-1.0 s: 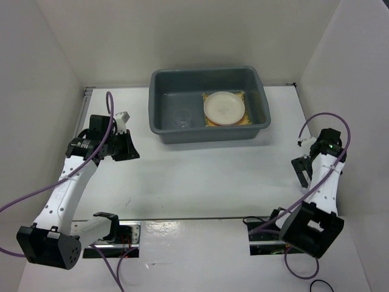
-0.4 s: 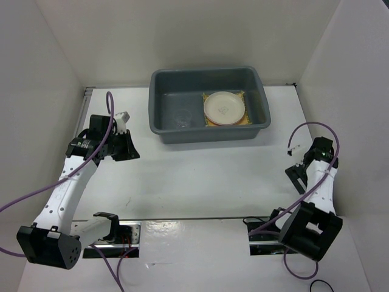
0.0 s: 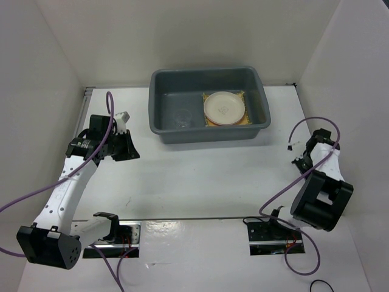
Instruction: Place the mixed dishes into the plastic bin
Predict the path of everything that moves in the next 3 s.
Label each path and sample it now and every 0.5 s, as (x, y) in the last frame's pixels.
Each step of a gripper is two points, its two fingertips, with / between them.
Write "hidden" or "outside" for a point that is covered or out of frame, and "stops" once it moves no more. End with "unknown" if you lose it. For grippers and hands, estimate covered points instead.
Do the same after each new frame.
robot's right gripper: (309, 184)/(309, 184) (282, 81)/(283, 80) (202, 87)/(202, 86) (196, 100)/(196, 99) (193, 112)/(194, 111) (187, 108)/(196, 92) (241, 69)/(269, 50)

